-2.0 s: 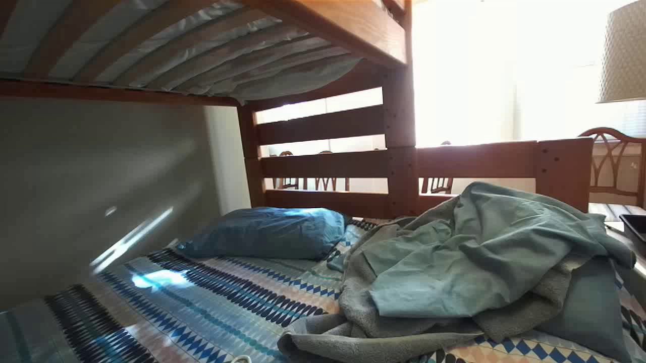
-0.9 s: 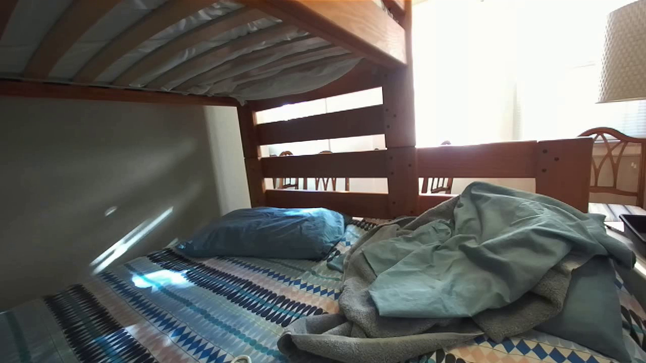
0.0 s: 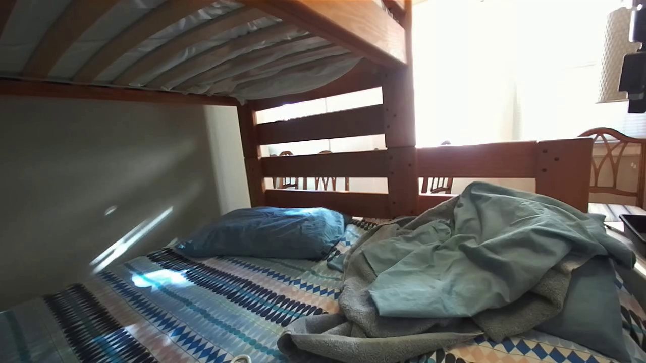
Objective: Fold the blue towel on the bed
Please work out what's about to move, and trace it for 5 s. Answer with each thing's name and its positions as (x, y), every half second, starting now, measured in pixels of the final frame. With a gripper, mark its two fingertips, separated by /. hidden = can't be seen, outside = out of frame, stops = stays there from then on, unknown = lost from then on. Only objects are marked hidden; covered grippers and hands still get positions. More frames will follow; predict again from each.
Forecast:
blue towel: (484, 252) (484, 252) (484, 252) (484, 252) (484, 252) (484, 252) (484, 252) (484, 252) (483, 252) (474, 253) (459, 255)
gripper: outside/(637, 114) outside/(629, 122) (645, 125)/(616, 138) (636, 175)/(611, 187) (619, 211)/(598, 221) (620, 210)/(600, 220) (615, 225)/(595, 235) (589, 219)/(574, 226) (578, 224)/(573, 227) (536, 208)/(535, 209) (491, 194)/(491, 195)

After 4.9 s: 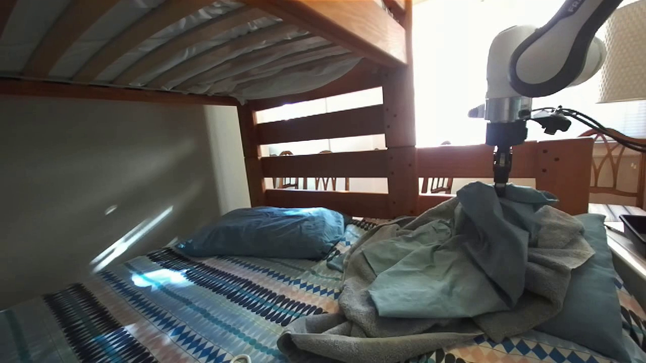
blue towel: (461, 254) (452, 258) (445, 261) (442, 262) (439, 263) stops
gripper: (499, 196)/(499, 197) (474, 199)/(474, 200) (467, 212)/(467, 213) (450, 212)/(449, 212) (435, 217)/(434, 217) (434, 215)/(430, 216) (471, 189)/(456, 190) (473, 187)/(456, 188) (464, 193)/(439, 191) (475, 201)/(451, 199) (461, 210)/(452, 208)

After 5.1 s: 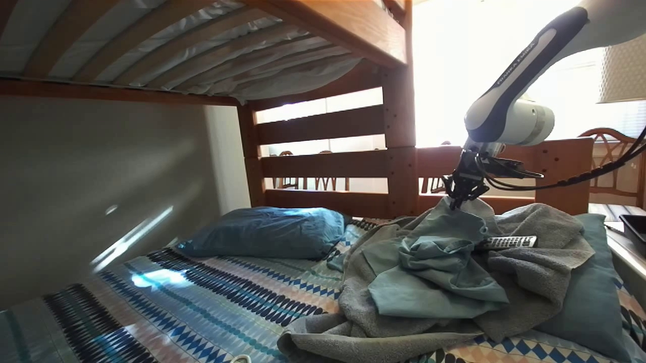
gripper: (456, 210)/(452, 210) (434, 204)/(434, 204) (378, 194)/(378, 194) (382, 208)/(373, 204) (422, 213)/(400, 205) (445, 222)/(418, 212) (462, 230)/(432, 223) (465, 238)/(440, 232) (456, 244)/(446, 242) (442, 243)/(441, 243) (403, 225)/(403, 224)

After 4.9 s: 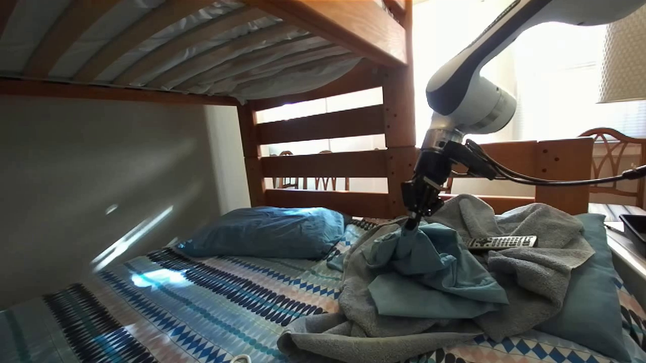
blue towel: (430, 273) (425, 272) (423, 288) (423, 288) (423, 288) (423, 288) (423, 288) (423, 288) (423, 281) (425, 261) (425, 257)
gripper: (411, 231)/(411, 231) (405, 216)/(401, 212) (407, 214)/(392, 204) (422, 217)/(402, 212) (431, 225)/(411, 226) (429, 231)/(410, 234) (426, 234)/(414, 236) (420, 239)/(418, 240) (424, 219)/(423, 219) (437, 193)/(437, 193) (444, 198)/(430, 197)

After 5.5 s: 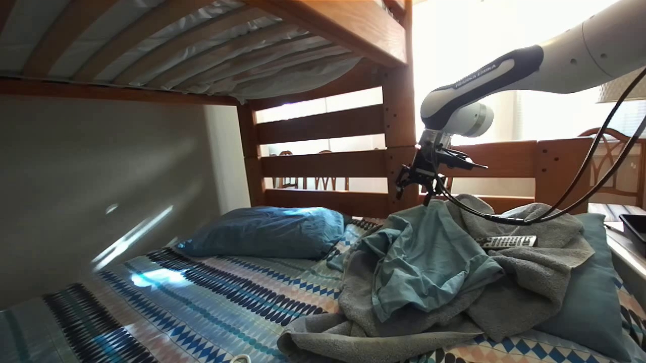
gripper: (425, 206)/(400, 201) (408, 227)/(384, 221) (404, 238)/(381, 239) (399, 242)/(389, 243) (386, 237)/(385, 237) (362, 223)/(362, 223) (386, 223)/(375, 223) (430, 217)/(406, 216) (447, 228)/(418, 226) (455, 227)/(424, 225) (463, 233)/(432, 232)

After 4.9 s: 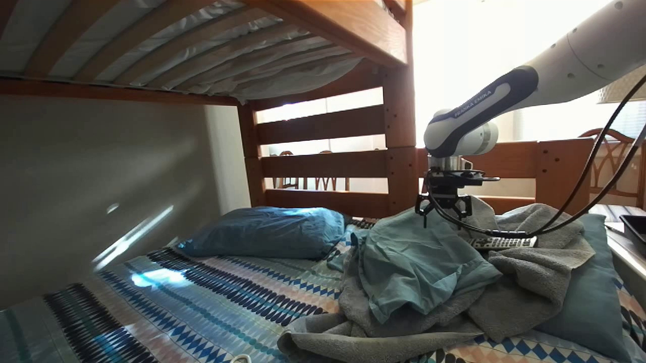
blue towel: (420, 258) (420, 258) (420, 258) (420, 258) (420, 258) (415, 258) (399, 255) (398, 259) (401, 261) stops
gripper: (458, 230)/(427, 228) (474, 242)/(442, 241) (471, 239)/(440, 237) (463, 242)/(440, 239) (455, 248)/(449, 247) (430, 227)/(430, 227) (395, 205)/(395, 205) (397, 227)/(397, 227) (404, 229)/(393, 227) (430, 204)/(406, 200) (450, 196)/(423, 193)

